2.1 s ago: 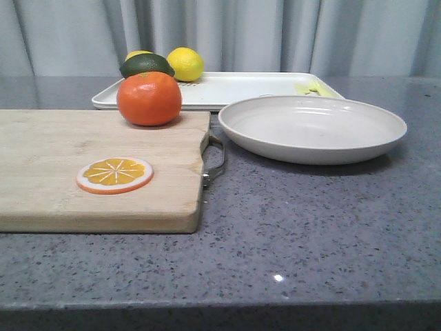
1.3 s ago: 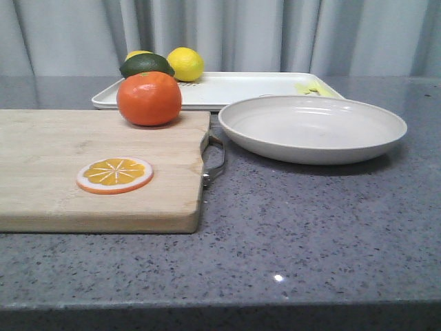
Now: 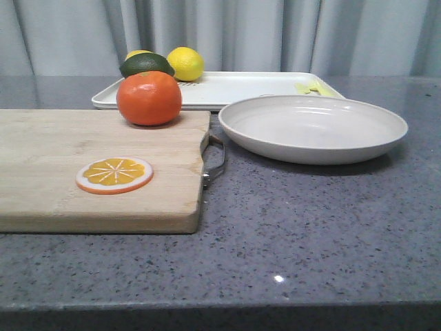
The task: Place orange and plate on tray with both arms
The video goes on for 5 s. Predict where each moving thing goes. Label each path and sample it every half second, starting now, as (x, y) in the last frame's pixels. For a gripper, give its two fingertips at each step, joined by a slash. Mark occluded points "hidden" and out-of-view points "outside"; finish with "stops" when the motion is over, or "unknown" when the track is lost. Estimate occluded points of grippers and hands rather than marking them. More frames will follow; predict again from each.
orange: (150, 99) (150, 99) (150, 99) (150, 99) (150, 99) (150, 99) (150, 99) (150, 98) (179, 65) (250, 73) (302, 106)
robot's left gripper: outside outside outside outside (88, 24)/(131, 14) (119, 67)/(160, 61) (125, 84)/(165, 79) (132, 81)/(161, 76) (150, 42)/(175, 35) (253, 50)/(282, 43) (286, 92)/(315, 88)

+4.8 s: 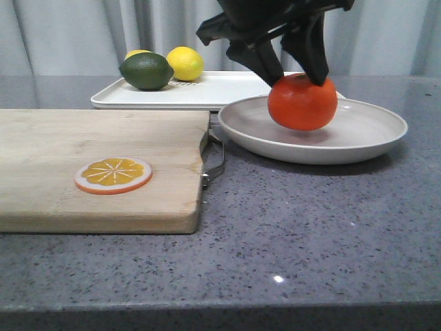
orange: (302, 102) (301, 113) (301, 113) (301, 113) (301, 113) (301, 113) (301, 113) (301, 113) (301, 113) (305, 113) (305, 112)
robot's left gripper: (285, 79)/(314, 74) (284, 92)/(316, 88) (274, 78)/(319, 71) (259, 21)/(280, 15) outside outside outside outside outside outside outside
robot's right gripper: outside outside outside outside outside outside outside (411, 53)/(440, 55) (383, 112)/(410, 113) (384, 122)/(392, 123) (389, 115)/(395, 115)

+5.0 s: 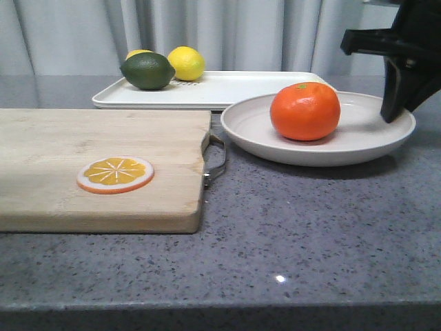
orange: (305, 112) (288, 45) (267, 7) (241, 22) (236, 46) (246, 60) (256, 74) (255, 79) (249, 79) stops
round white plate: (318, 128) (300, 63) (278, 24) (248, 36) (240, 55) (241, 63) (242, 71) (241, 79) (239, 85) stops
robot's right gripper: (389, 115)/(395, 115) (377, 62)/(380, 63) (351, 21)/(353, 23) (310, 40)/(312, 41) (296, 62)/(298, 63) (297, 65)/(298, 66) (296, 76)/(298, 77) (292, 75)/(301, 79) (291, 63)/(301, 69) (317, 61)/(319, 61) (340, 14)/(340, 14)

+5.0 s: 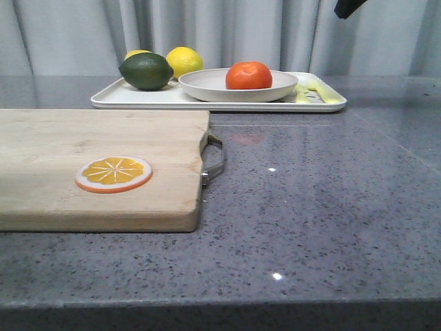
robot's right gripper: (340, 14)/(340, 14) outside outside outside outside outside outside outside stops

